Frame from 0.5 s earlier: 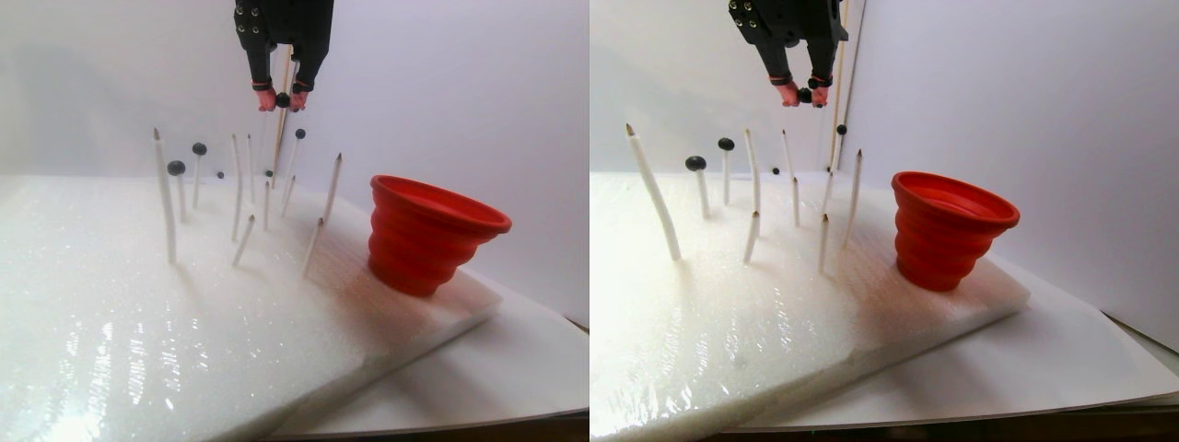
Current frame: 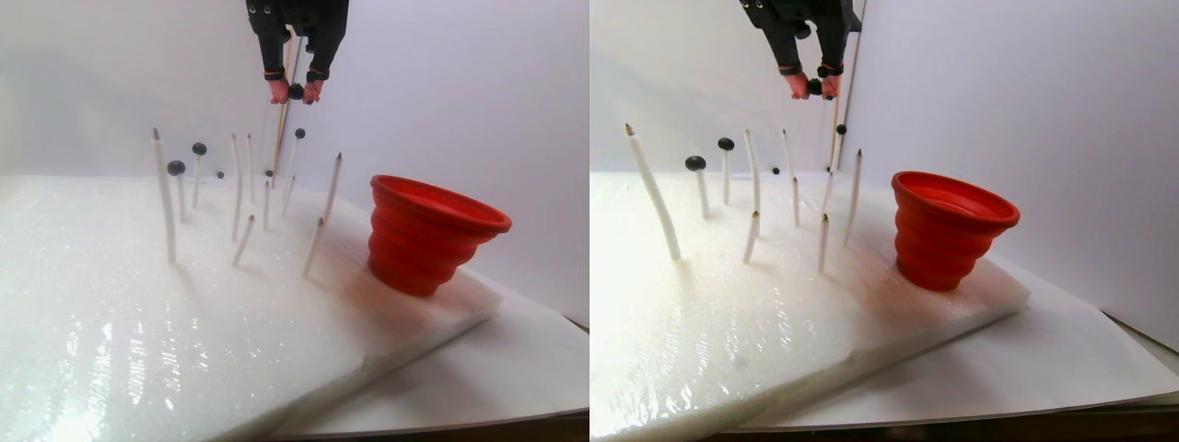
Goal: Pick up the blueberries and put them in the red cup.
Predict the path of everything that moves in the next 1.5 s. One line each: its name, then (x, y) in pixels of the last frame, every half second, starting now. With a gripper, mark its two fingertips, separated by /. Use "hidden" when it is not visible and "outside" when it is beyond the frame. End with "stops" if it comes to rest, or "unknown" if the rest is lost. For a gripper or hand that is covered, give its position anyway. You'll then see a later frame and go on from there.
dark blueberry: (297, 90) (317, 84) (340, 74) (371, 60)
black gripper with pink fingertips: (282, 96)/(309, 96) (300, 91)/(329, 91) (325, 83)/(354, 81) (355, 72)/(386, 67)

